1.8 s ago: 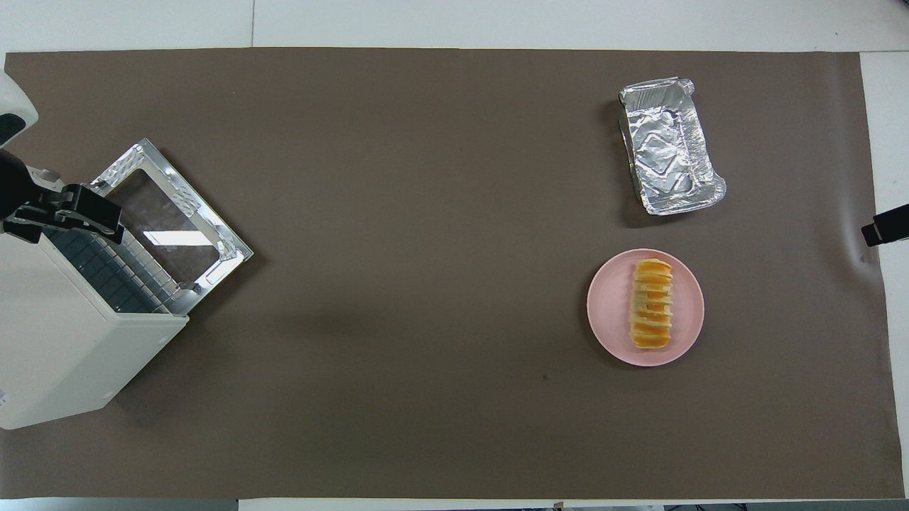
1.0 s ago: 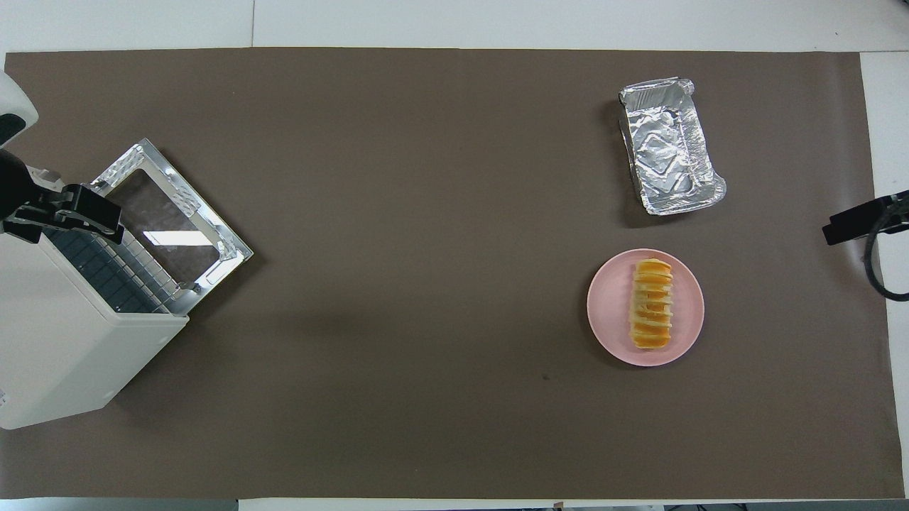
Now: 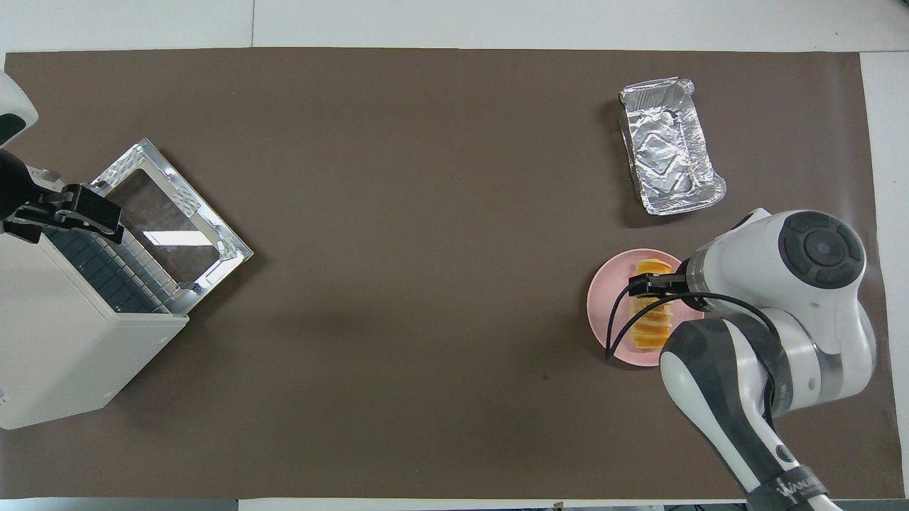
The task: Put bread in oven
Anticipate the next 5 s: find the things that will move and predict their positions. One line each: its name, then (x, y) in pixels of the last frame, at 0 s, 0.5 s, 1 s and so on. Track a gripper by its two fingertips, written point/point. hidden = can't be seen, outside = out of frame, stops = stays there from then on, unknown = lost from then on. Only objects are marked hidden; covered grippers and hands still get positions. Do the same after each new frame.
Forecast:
golden ridged bread loaf: (652, 304) (652, 304) (652, 304) (651, 304) (665, 270) (683, 229) (678, 171) (668, 138) stops
robot's right gripper: (697, 297)/(641, 296) (684, 301)/(632, 299) (679, 294)/(631, 292) (664, 294)/(642, 292) (665, 277)/(659, 277) (705, 182)/(698, 182) (682, 129)/(676, 130) (671, 118)/(666, 119) (662, 123)/(657, 125) (692, 126)/(654, 136) (757, 113)/(705, 128)

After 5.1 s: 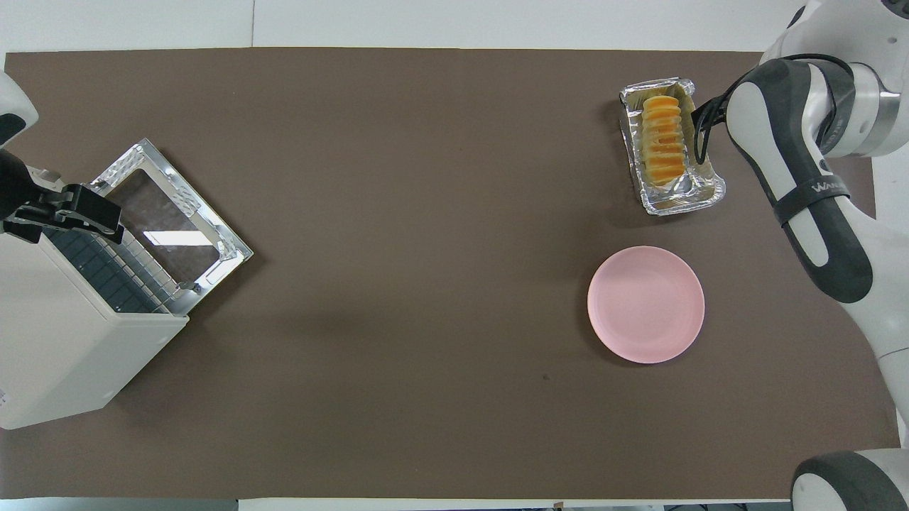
golden ridged bread loaf: (662, 139) (662, 139) (661, 141) (665, 142) (647, 150) (482, 200) (407, 236) (409, 246) stops
aluminium foil tray: (669, 146) (669, 146) (668, 148) (670, 148) (655, 155) (482, 206) (401, 244) (404, 255) stops
robot's left gripper: (113, 234)/(35, 233) (113, 234)/(35, 233) (113, 234)/(35, 233) (113, 234)/(35, 233) (113, 234)/(35, 233) (113, 234)/(35, 233) (113, 234)/(35, 233) (113, 234)/(35, 233) (173, 221)/(95, 220) (429, 223)/(369, 229) (469, 248)/(420, 251)
robot's right gripper: (752, 113)/(701, 127) (728, 127)/(687, 143) (706, 134)/(702, 136) (704, 138)/(703, 138) (667, 141)/(666, 141) (485, 201)/(484, 201) (437, 247)/(436, 247) (455, 247)/(433, 247) (554, 209)/(496, 205) (741, 158)/(673, 170) (881, 198)/(797, 212)

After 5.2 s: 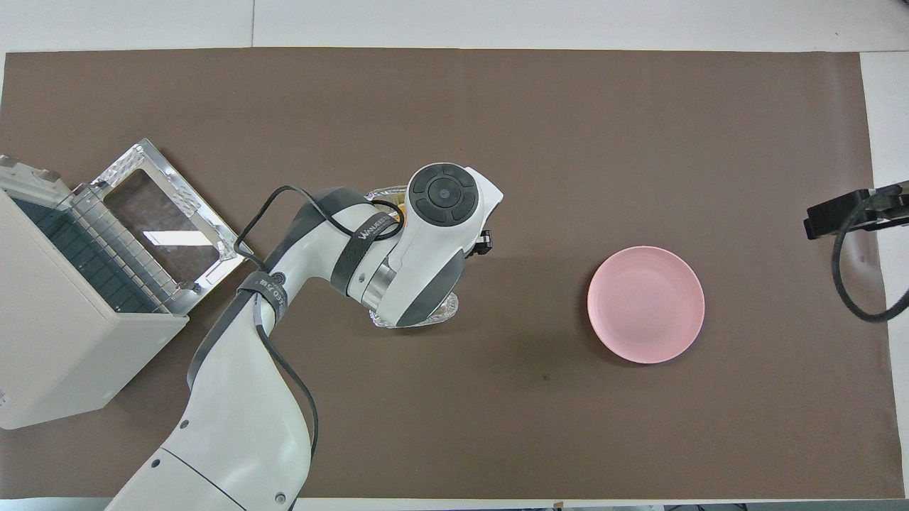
golden ridged bread loaf: (413, 247) (413, 249) (392, 242) (298, 207) (172, 199) (117, 211) (91, 222) (109, 235) (105, 242) (91, 245) (88, 246)
aluminium foil tray: (409, 255) (409, 258) (389, 251) (294, 213) (166, 203) (113, 218) (89, 229) (105, 242) (100, 246) (86, 244) (84, 244)
robot's left gripper: (461, 254)/(427, 257) (451, 264)/(442, 265) (435, 265)/(434, 265) (332, 193)/(331, 193) (202, 181)/(201, 182) (160, 192)/(158, 192) (122, 213)/(121, 214) (160, 222)/(159, 222) (138, 224)/(137, 225) (125, 226)/(124, 227) (122, 231)/(121, 231)
robot's right gripper: outside/(825, 237) outside/(836, 257) outside/(841, 247) outside/(843, 240) outside/(839, 248) stops

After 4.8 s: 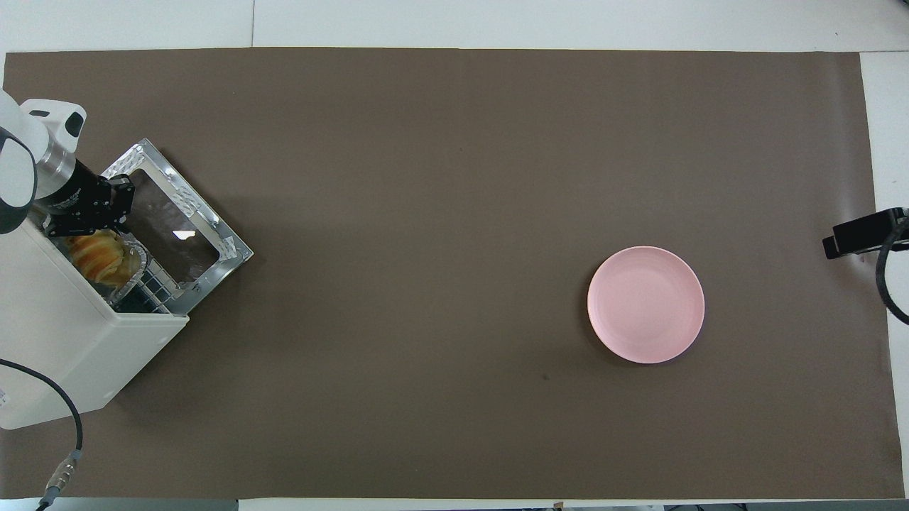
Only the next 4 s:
robot's left gripper: (120, 228)/(119, 229) (132, 222)/(114, 232) (142, 193)/(87, 223) (158, 165)/(95, 186) (98, 218)/(21, 220) (107, 257)/(28, 253) (102, 261)/(23, 257) (106, 258)/(28, 253) (113, 243)/(36, 239)

